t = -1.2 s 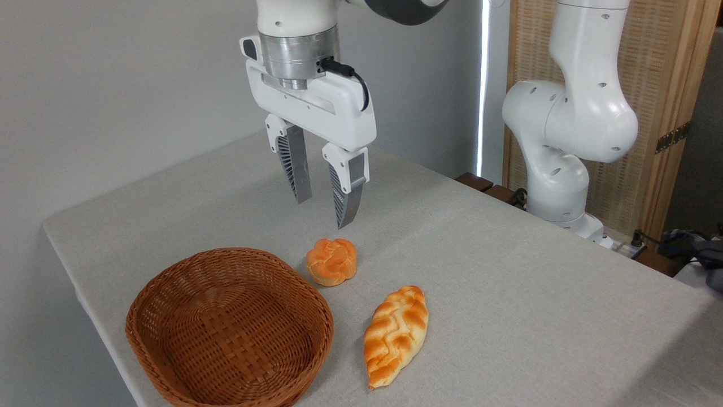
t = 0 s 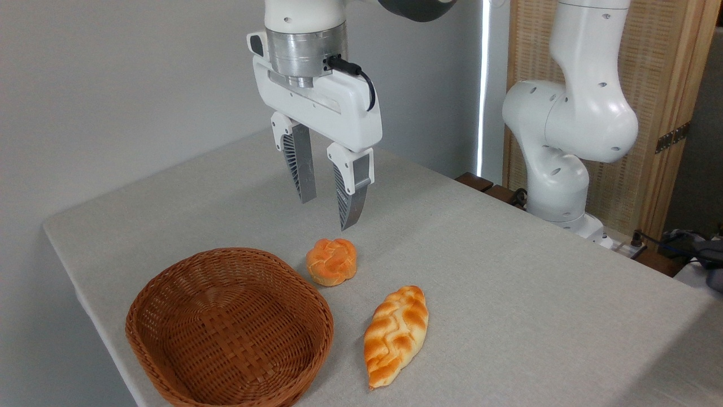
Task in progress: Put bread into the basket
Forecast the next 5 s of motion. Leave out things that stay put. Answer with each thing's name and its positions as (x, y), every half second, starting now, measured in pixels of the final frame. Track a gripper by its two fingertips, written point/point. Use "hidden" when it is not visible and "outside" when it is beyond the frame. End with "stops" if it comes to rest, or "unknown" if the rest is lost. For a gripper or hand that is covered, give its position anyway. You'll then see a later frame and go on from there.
robot gripper: (304, 202)/(343, 230) (304, 202)/(343, 230) (304, 202)/(343, 230) (304, 202)/(343, 230) (304, 202)/(343, 230) (304, 202)/(343, 230) (304, 202)/(343, 230) (304, 202)/(343, 230) (308, 202)/(347, 229) (311, 197)/(343, 225) (318, 218)/(346, 246)

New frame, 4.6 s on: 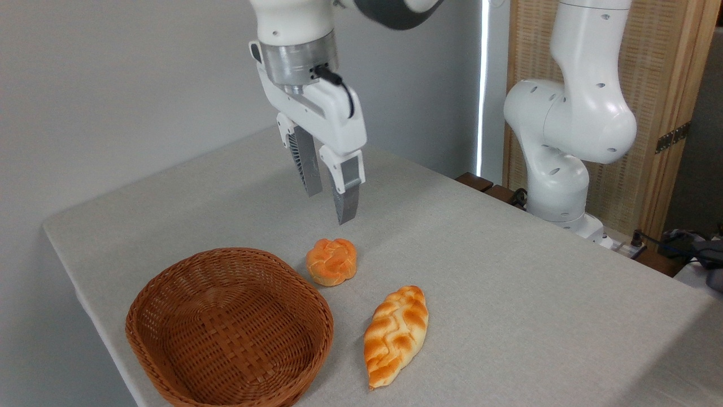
round orange bread roll: (332, 261) (332, 261) (332, 261) (334, 260) (337, 263) (341, 262) (327, 243) (290, 243) (265, 296) (269, 316) (264, 313)
robot gripper: (312, 196)/(342, 224) (320, 223)/(347, 251) (327, 246)/(351, 274) (332, 251)/(356, 278) (339, 257)/(355, 278) (343, 257)/(351, 267) (329, 234)/(337, 244) (291, 229)/(302, 242) (259, 264)/(277, 286) (254, 241)/(283, 273) (252, 215)/(285, 245)

